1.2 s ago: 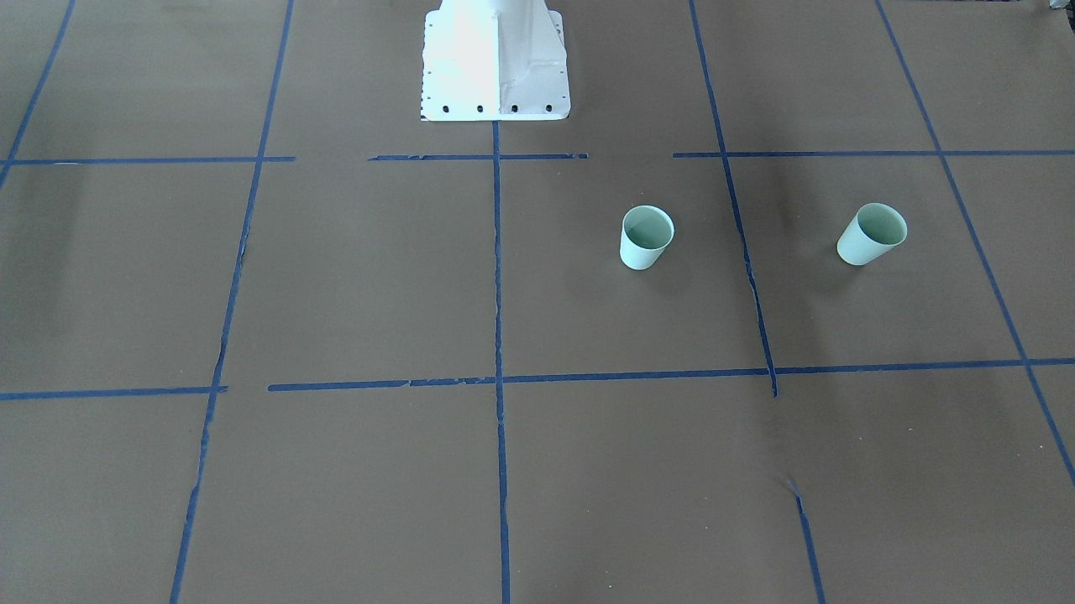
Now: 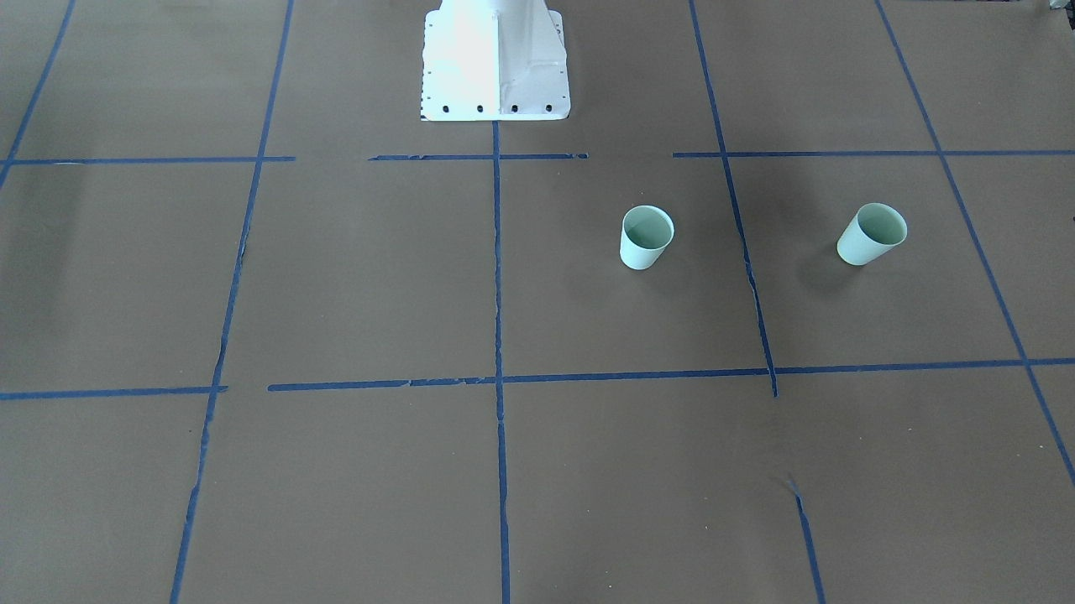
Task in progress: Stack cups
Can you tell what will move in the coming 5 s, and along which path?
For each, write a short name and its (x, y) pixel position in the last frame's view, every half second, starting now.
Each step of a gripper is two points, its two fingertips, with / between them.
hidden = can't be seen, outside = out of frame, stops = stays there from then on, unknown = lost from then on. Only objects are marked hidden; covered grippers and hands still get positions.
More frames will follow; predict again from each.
mint green cup: (870, 235) (870, 235) (870, 235) (870, 235) (870, 233) (869, 230) (847, 219) (798, 199) (750, 179) (697, 188) (668, 202)
robot's left gripper: outside/(1060, 229) (1021, 232)/(968, 233) (970, 229)/(919, 231) (937, 229)/(887, 229) (914, 232)/(871, 230) (891, 236)/(881, 236) (899, 210)/(898, 210) (907, 186)/(906, 186) (795, 173)/(794, 173) (700, 184)/(699, 184) (685, 201)/(683, 201)

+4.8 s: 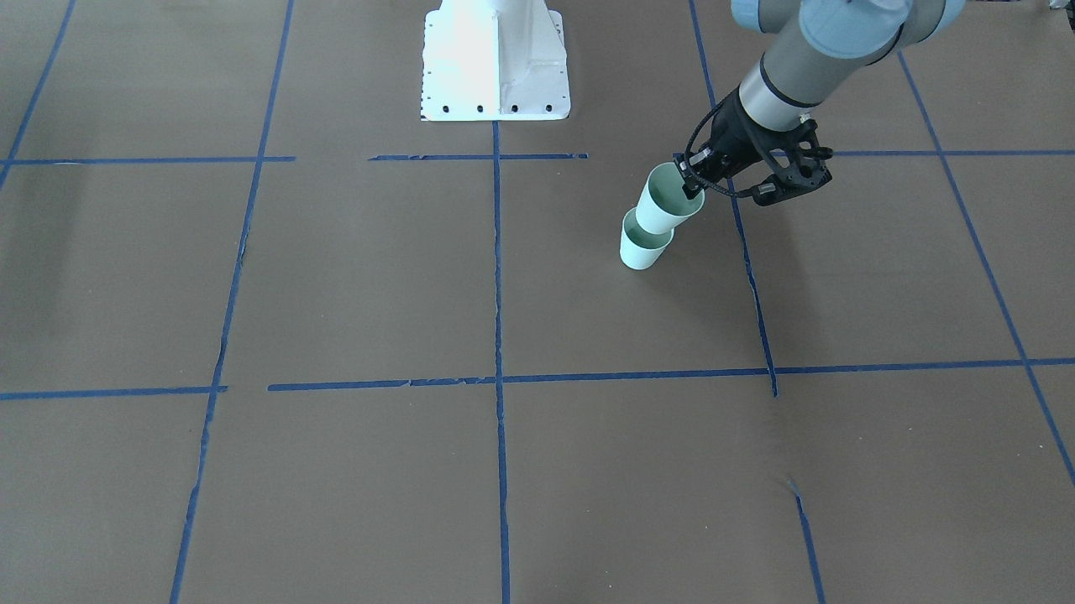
mint green cup: (669, 198) (666, 207) (663, 216) (657, 222) (651, 228) stops
robot's left gripper: (688, 194)/(687, 194) (685, 204)/(684, 205) (689, 204)/(679, 207) (707, 191)/(661, 202) (781, 211)/(721, 216) (989, 254)/(917, 254) outside outside outside outside outside

